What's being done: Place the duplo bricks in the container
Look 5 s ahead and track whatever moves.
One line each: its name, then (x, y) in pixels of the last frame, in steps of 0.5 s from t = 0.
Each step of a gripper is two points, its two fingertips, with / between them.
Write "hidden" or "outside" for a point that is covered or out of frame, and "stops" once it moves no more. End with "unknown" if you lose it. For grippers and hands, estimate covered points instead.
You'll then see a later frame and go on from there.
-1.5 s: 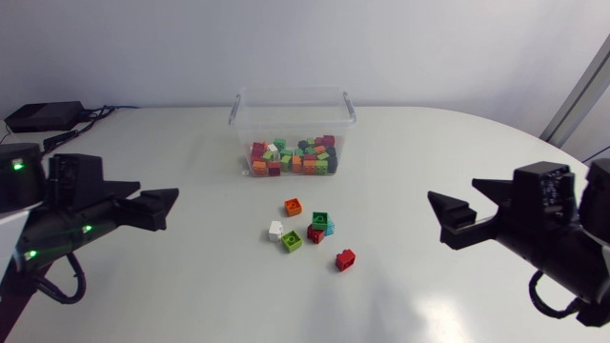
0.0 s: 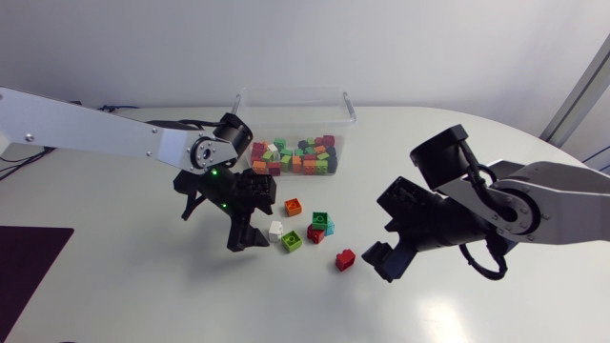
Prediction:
white duplo brick: (275, 231) (275, 231) (271, 221) (265, 210) (265, 177) (269, 131) (273, 99) (275, 130) (275, 142) stops
red duplo brick: (345, 259) (345, 259) hidden hidden hidden hidden hidden (349, 131) (335, 117) (326, 107) hidden
robot's left gripper: (271, 218)/(266, 251) (277, 230)/(271, 255) (275, 237)/(271, 252) (264, 230)/(262, 241) (258, 180)/(260, 192) (272, 117)/(279, 125) (266, 95)/(275, 100) (252, 90)/(278, 102) (231, 110)/(260, 134) (245, 159)/(267, 192) (249, 172)/(270, 206)
robot's right gripper: (362, 264)/(387, 234) (355, 279)/(378, 247) (340, 277)/(364, 249) (335, 276)/(357, 253) (343, 272)/(353, 261) (352, 241)/(363, 231) (351, 203)/(362, 195) (351, 160)/(363, 154) (332, 127)/(344, 121) (325, 115)/(337, 110) (314, 102)/(325, 97)

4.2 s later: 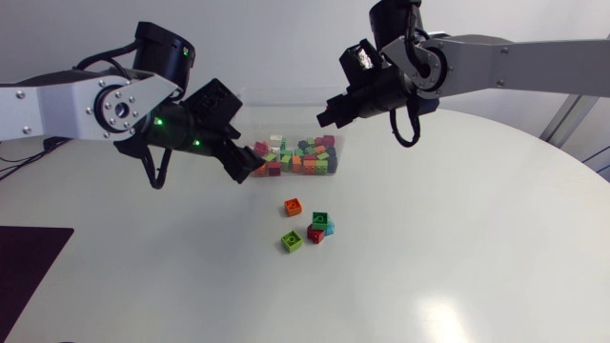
red duplo brick: (330, 111) (323, 105) hidden (306, 146) (304, 146) (303, 147) hidden hidden (303, 147) stops
lime green duplo brick: (291, 241) (291, 241) (291, 241) (291, 241) (291, 241) hidden hidden hidden hidden (277, 211) (273, 188)
robot's left gripper: (240, 139)/(265, 168) (247, 168)/(269, 202) (249, 176)/(270, 211) (255, 190)/(273, 227) (270, 223)/(284, 260) (276, 224)/(293, 254) (283, 232)/(299, 260) (286, 244)/(294, 256) (275, 238)/(282, 248) (268, 215)/(276, 227) (265, 182)/(274, 193)
robot's right gripper: (327, 120)/(339, 114) (322, 110)/(333, 105) (310, 102)/(321, 97) (311, 99)/(344, 84) (354, 141)/(392, 121) (370, 182)/(407, 160) (371, 195)/(408, 171) (354, 213)/(387, 187) (333, 232)/(358, 200) (317, 240)/(330, 205) (321, 242)/(328, 209)

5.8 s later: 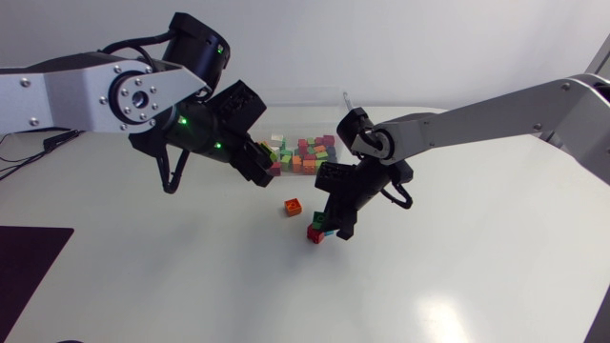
lime green duplo brick: (267, 152) (266, 125) (270, 103) (277, 108) (283, 130) (289, 147) (289, 147) (289, 147) hidden (289, 147) (289, 147)
dark green duplo brick: (320, 220) (330, 188) (332, 150) (325, 121) (316, 102) (309, 91) (311, 120) (324, 145) stops
robot's left gripper: (261, 159)/(271, 169) (260, 128)/(271, 138) (264, 111)/(275, 117) (264, 104)/(275, 109) (233, 95)/(262, 110) (218, 116)/(244, 141) (255, 165)/(270, 197) (274, 185)/(286, 215) (280, 192)/(291, 219) (289, 205)/(296, 223) (291, 208)/(295, 218)
robot's right gripper: (322, 233)/(324, 223) (333, 204)/(336, 192) (331, 167)/(337, 157) (326, 126)/(334, 118) (313, 107)/(322, 101) (304, 100)/(313, 95) (299, 107)/(320, 97) (321, 102)/(350, 87) (341, 146)/(370, 128) (334, 191)/(363, 169) (328, 225)/(356, 206)

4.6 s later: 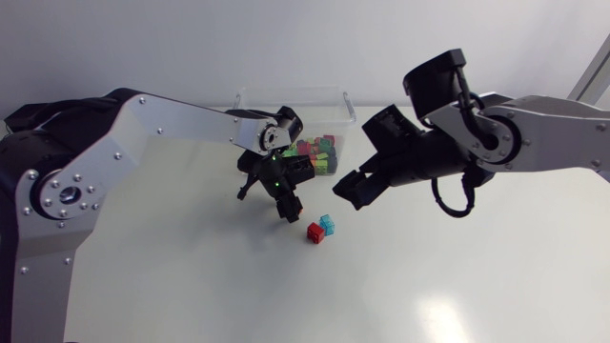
orange duplo brick: (293, 207) (293, 211) (274, 188) (262, 157) (258, 126) hidden hidden (277, 139) (281, 152) (281, 152) hidden
light blue duplo brick: (327, 225) (327, 225) (327, 225) (327, 224) (331, 217) (342, 189) (352, 160) (349, 118) (335, 91) (322, 83) (315, 124)
robot's left gripper: (290, 206)/(296, 220) (289, 210)/(293, 220) (269, 184)/(273, 194) (257, 160)/(263, 170) (256, 121)/(264, 131) (270, 82)/(280, 90) (273, 85)/(283, 90) (248, 88)/(276, 102) (228, 118)/(255, 141) (244, 152)/(263, 182) (263, 179)/(279, 211)
robot's right gripper: (332, 197)/(361, 175) (326, 223)/(353, 206) (320, 224)/(347, 207) (319, 233)/(343, 217) (326, 230)/(334, 224) (349, 202)/(356, 198) (349, 170)/(357, 167) (345, 124)/(353, 121) (328, 95)/(336, 93) (316, 87)/(324, 85) (304, 93)/(321, 88)

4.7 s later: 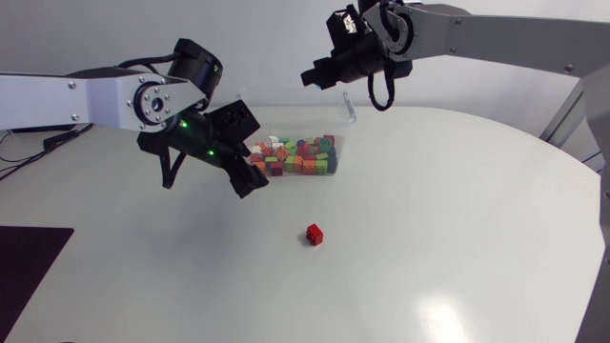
light blue duplo brick: (318, 81) (313, 152) (310, 155) hidden hidden hidden hidden hidden (310, 155) stops
red duplo brick: (315, 234) (315, 234) (315, 234) (315, 234) (314, 234) (314, 234) hidden hidden hidden hidden (274, 144)
robot's left gripper: (250, 158)/(268, 189) (273, 193)/(287, 226) (291, 206)/(307, 238) (298, 219)/(317, 247) (304, 227)/(323, 251) (307, 236)/(317, 248) (311, 194)/(320, 204) (292, 142)/(304, 151) (267, 98)/(281, 105) (270, 81)/(283, 87) (263, 93)/(284, 101)
robot's right gripper: (312, 84)/(320, 82) (300, 91)/(327, 82) (350, 76)/(388, 67) (400, 95)/(440, 88) (434, 107)/(476, 101) (453, 126)/(498, 119) (479, 147)/(532, 138) (477, 179)/(536, 167) (472, 201)/(531, 189) (476, 214)/(535, 206) (478, 214)/(537, 206)

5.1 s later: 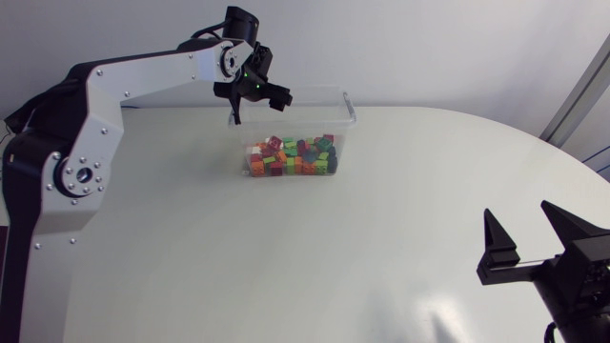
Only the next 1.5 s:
robot's left gripper: (259, 96)/(284, 105) (181, 9)/(228, 22) (76, 54)/(136, 67) (30, 139)/(96, 148)

